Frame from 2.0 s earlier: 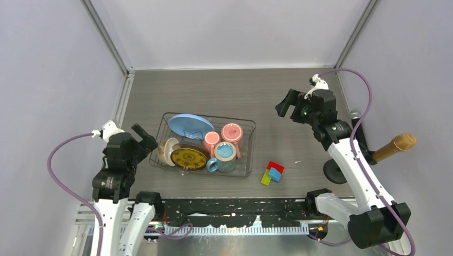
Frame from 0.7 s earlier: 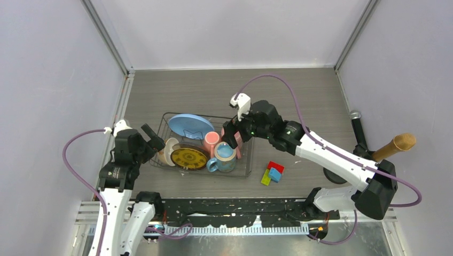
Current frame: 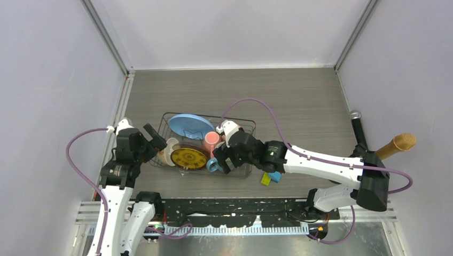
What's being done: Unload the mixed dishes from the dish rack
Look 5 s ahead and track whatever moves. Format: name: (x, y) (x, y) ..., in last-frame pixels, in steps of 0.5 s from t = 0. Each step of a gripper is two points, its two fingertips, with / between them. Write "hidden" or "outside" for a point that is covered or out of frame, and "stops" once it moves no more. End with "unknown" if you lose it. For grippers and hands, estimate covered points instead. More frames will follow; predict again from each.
robot's right gripper: (220, 162)/(236, 148) (218, 160)/(234, 145) (221, 163)/(237, 148) (219, 161)/(234, 144) (216, 145)/(238, 140) (217, 142)/(241, 143) (215, 146)/(237, 147) stops

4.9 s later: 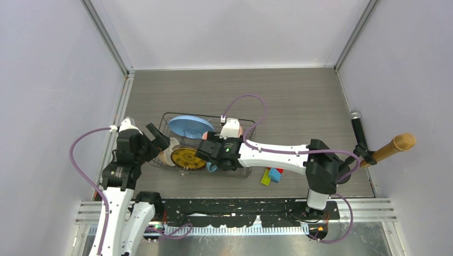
blue mug with yellow interior: (223, 157) (224, 157) (226, 157) (227, 156) (229, 153) (232, 151) (232, 151) (232, 151) (231, 148) (219, 144) (216, 135)
robot's left gripper: (151, 151)/(168, 138) (151, 151)/(168, 139) (151, 151)/(169, 139) (172, 144)/(187, 137) (203, 148)/(212, 155) (215, 152)/(226, 162) (220, 154)/(228, 163) (226, 156)/(229, 159) (227, 152)/(230, 155) (222, 151)/(225, 153) (224, 136)/(227, 137)
robot's right gripper: (214, 148)/(236, 151) (214, 148)/(236, 150) (216, 150)/(239, 150) (218, 147)/(241, 147) (222, 141)/(244, 144) (226, 137)/(248, 142) (225, 139)/(247, 144) (225, 139)/(247, 143) (224, 133)/(245, 136) (241, 123)/(260, 128) (240, 133)/(259, 129)

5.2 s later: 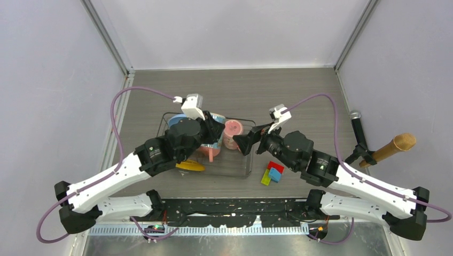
blue mug with yellow interior: (214, 129) (208, 130) (207, 134) (209, 137) (213, 139) (223, 141) (238, 124) (284, 105) (300, 118) (304, 115) (306, 114)
robot's left gripper: (219, 124)/(223, 124) (211, 117)/(214, 115) (209, 119)/(211, 116) (209, 119)/(211, 116) (211, 118)/(213, 115) (204, 124)/(219, 111) (198, 122)/(218, 116) (197, 131)/(220, 133) (196, 136)/(219, 138) (198, 139)/(220, 142) (198, 141)/(220, 144)
robot's right gripper: (234, 136)/(253, 127) (217, 146)/(234, 131) (213, 143)/(228, 131) (211, 139)/(220, 133) (218, 136)/(221, 134) (234, 135)/(237, 134) (250, 118)/(253, 117) (297, 105)/(300, 106) (311, 118)/(313, 120) (316, 115)/(318, 116) (310, 104)/(326, 114)

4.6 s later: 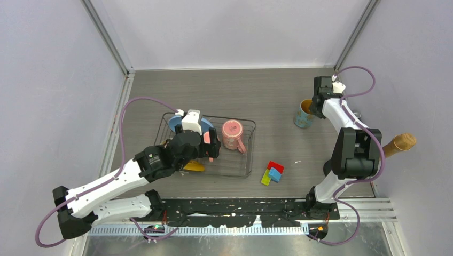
robot's left gripper: (198, 140)/(220, 143) (199, 141)/(221, 143) (193, 142)/(216, 144) (185, 139)/(208, 139) (181, 140)/(204, 139) (179, 141)/(202, 140) (177, 141)/(200, 139) (175, 142)/(197, 140) (175, 143)/(198, 140) (176, 143)/(199, 140) (180, 142)/(202, 141)
robot's right gripper: (316, 113)/(318, 115) (310, 99)/(328, 111) (251, 120)/(272, 117) (232, 151)/(249, 141) (230, 149)/(244, 139) (233, 148)/(243, 140) (236, 147)/(244, 142) (238, 147)/(242, 144) (238, 146)/(242, 144) (239, 147)/(243, 145) (239, 142)/(243, 140)

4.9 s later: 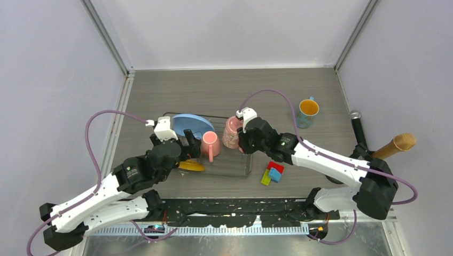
pink patterned mug: (234, 134) (235, 119) (235, 110) (233, 110) (232, 111) (233, 111) (236, 113) (238, 115) (244, 116) (251, 116) (258, 130)
robot's left gripper: (178, 143)/(200, 140) (193, 141)/(214, 143) (217, 134)/(233, 137) (222, 132)/(233, 133) (224, 130)/(230, 131) (228, 126)/(229, 126) (228, 129)/(230, 129) (228, 129)/(230, 129) (235, 124)/(238, 124) (241, 121)/(245, 122) (249, 128)/(252, 130)
robot's right gripper: (239, 144)/(243, 142) (239, 129)/(243, 127) (232, 125)/(236, 124) (230, 125)/(232, 125) (229, 125)/(230, 125) (229, 124)/(230, 124) (226, 127)/(235, 127) (230, 130)/(241, 132) (232, 139)/(242, 138) (244, 150)/(256, 146) (263, 131)/(279, 130)

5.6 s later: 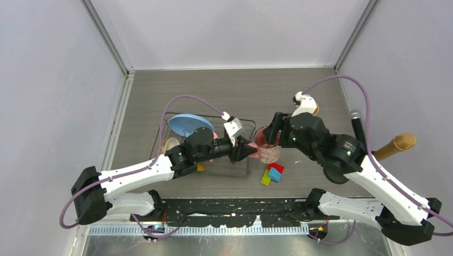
pink patterned mug: (265, 146) (265, 147) (264, 148) (268, 145) (277, 136) (282, 121) (278, 113) (276, 110) stops
robot's left gripper: (254, 145)/(256, 148) (254, 148)/(255, 152) (253, 147)/(255, 151) (253, 147)/(255, 151) (244, 130)/(255, 152) (219, 136)/(235, 149) (203, 140)/(222, 148) (200, 141)/(221, 147) (203, 141)/(223, 146) (203, 142)/(224, 146) (205, 145)/(219, 147)
robot's right gripper: (264, 131)/(281, 132) (269, 138)/(279, 138) (270, 139)/(279, 139) (275, 142)/(277, 142) (293, 131)/(297, 131) (295, 119)/(297, 120) (287, 109)/(289, 110) (284, 105)/(293, 108) (281, 93)/(300, 100) (284, 101)/(305, 109) (289, 108)/(309, 117)

